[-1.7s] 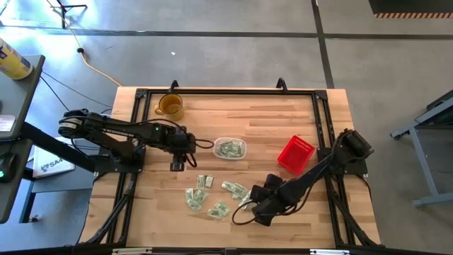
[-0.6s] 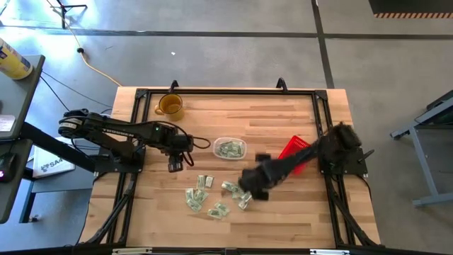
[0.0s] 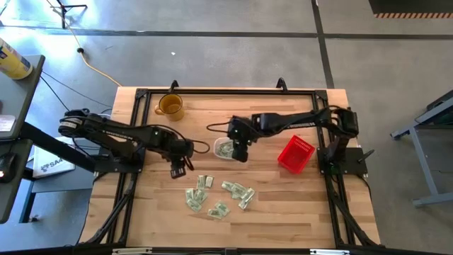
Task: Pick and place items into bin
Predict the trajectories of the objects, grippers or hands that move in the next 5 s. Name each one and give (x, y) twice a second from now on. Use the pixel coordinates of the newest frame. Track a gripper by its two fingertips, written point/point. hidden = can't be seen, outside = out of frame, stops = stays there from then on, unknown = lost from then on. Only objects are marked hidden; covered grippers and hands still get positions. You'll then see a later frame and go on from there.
miniature money stack: (245, 203) (246, 204) (247, 204) (246, 198) (244, 179) (242, 165) hidden hidden hidden hidden (226, 143)
robot's left gripper: (182, 157)/(184, 165) (185, 155)/(186, 164) (185, 155)/(185, 164) (184, 156)/(184, 165) (184, 156)/(185, 165) (185, 155)/(185, 164) (184, 153)/(184, 162) (184, 153)/(184, 162) (183, 154)/(184, 163) (187, 167)/(186, 175) (188, 165)/(186, 174)
robot's right gripper: (234, 150)/(236, 144) (253, 192)/(247, 181) (248, 193)/(245, 183) (251, 187)/(250, 182) (234, 152)/(235, 152) (245, 163)/(245, 159) (244, 173)/(241, 161) (245, 167)/(245, 166) (226, 140)/(227, 139) (243, 160)/(242, 148) (249, 196)/(241, 183)

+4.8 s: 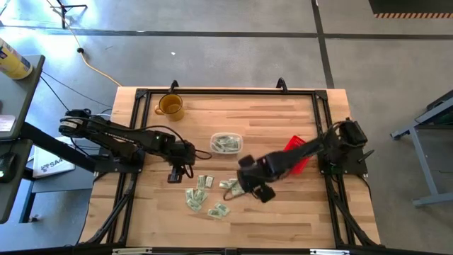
robot's left gripper: (188, 165)/(187, 174) (186, 164)/(184, 173) (185, 163)/(183, 172) (185, 162)/(184, 171) (191, 149)/(190, 159) (197, 165)/(197, 173) (189, 166)/(189, 175) (185, 165)/(185, 174) (186, 164)/(185, 173) stops
robot's right gripper: (252, 189)/(245, 176) (246, 192)/(241, 180) (250, 189)/(247, 179) (237, 154)/(237, 152) (228, 147)/(229, 143) (253, 162)/(253, 147) (244, 186)/(244, 173) (236, 188)/(236, 182) (231, 168)/(231, 167) (241, 185)/(240, 179) (238, 187)/(238, 180)

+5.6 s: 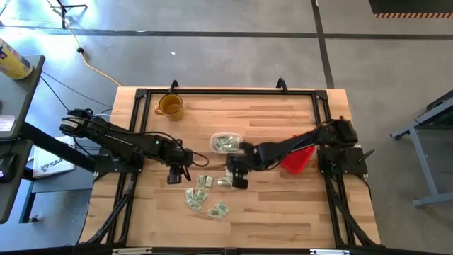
miniature money stack: (190, 195) (190, 195) (190, 195) hidden hidden hidden (211, 151) (224, 144) stops
robot's left gripper: (184, 162)/(183, 171) (188, 162)/(188, 171) (183, 175)/(185, 183) (180, 192)/(187, 194) (184, 197)/(192, 198) (186, 172)/(187, 173) (219, 140)/(220, 140) (199, 148)/(202, 158) (185, 165)/(188, 173) stops
robot's right gripper: (234, 167)/(234, 167) (230, 147)/(231, 145) (242, 180)/(241, 167) (258, 172)/(260, 159) (259, 167)/(261, 155) (259, 163)/(261, 151) (258, 157)/(264, 145) (246, 178)/(244, 164) (237, 181)/(235, 169) (236, 171)/(236, 169) (229, 146)/(229, 144)

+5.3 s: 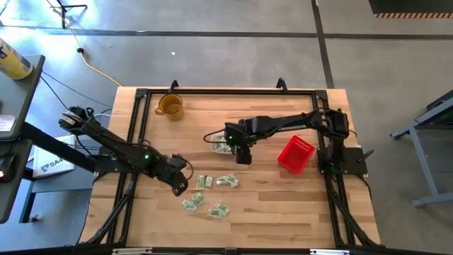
miniature money stack: (201, 182) (201, 182) hidden hidden (226, 147) stops
robot's left gripper: (180, 176)/(185, 183) (189, 186)/(198, 189) (197, 182)/(201, 183) (216, 142)/(216, 143) (209, 142)/(212, 148) (182, 157)/(185, 163) (174, 158)/(177, 164) (173, 155)/(176, 161) (188, 161)/(192, 166) (200, 180)/(206, 181) (204, 180)/(210, 182)
robot's right gripper: (239, 152)/(239, 144) (252, 160)/(252, 146) (261, 157)/(264, 144) (262, 157)/(267, 144) (255, 174)/(256, 160) (233, 183)/(235, 171) (230, 182)/(233, 177) (233, 164)/(234, 164) (231, 148)/(234, 144) (252, 164)/(255, 148) (263, 164)/(266, 149)

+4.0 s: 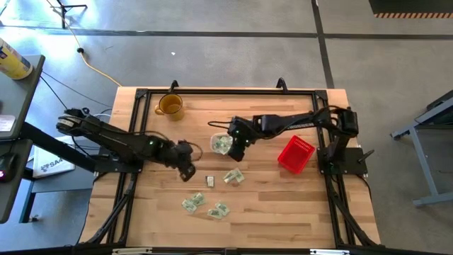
miniature money stack: (229, 176) (229, 176) (229, 176) (229, 176) (229, 176) (229, 176) hidden hidden hidden hidden (238, 181)
miniature money stack: (210, 181) hidden hidden hidden (221, 149) stops
robot's left gripper: (188, 161)/(192, 166) (200, 180)/(206, 181) (204, 180)/(210, 182) (208, 159)/(209, 160) (214, 139)/(219, 144) (189, 161)/(195, 168) (177, 163)/(181, 168) (171, 161)/(176, 166) (174, 159)/(179, 164) (178, 159)/(183, 164) (178, 158)/(183, 163)
robot's right gripper: (231, 148)/(234, 144) (252, 164)/(255, 148) (263, 164)/(266, 149) (260, 157)/(265, 142) (258, 158)/(263, 143) (245, 171)/(247, 156) (238, 180)/(244, 169) (238, 179)/(240, 174) (238, 149)/(238, 149) (244, 175)/(245, 168) (248, 184)/(250, 170)

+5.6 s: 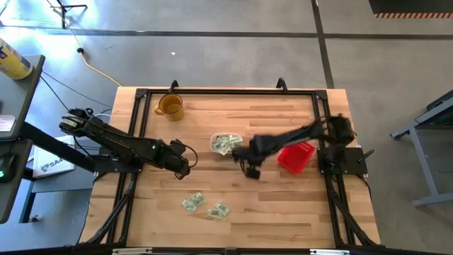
miniature money stack: hidden (252, 150) (252, 150) (252, 150) (252, 150) (252, 150) (253, 151) (260, 156) (263, 157) stops
robot's right gripper: (253, 162)/(253, 161) (235, 138)/(235, 138) (229, 147)/(229, 143) (220, 147)/(221, 143) (221, 139)/(222, 135) (252, 152)/(257, 147) (250, 147)/(257, 142) (257, 153)/(258, 151) (252, 136)/(252, 136) (260, 157)/(269, 153) (266, 160)/(270, 156)

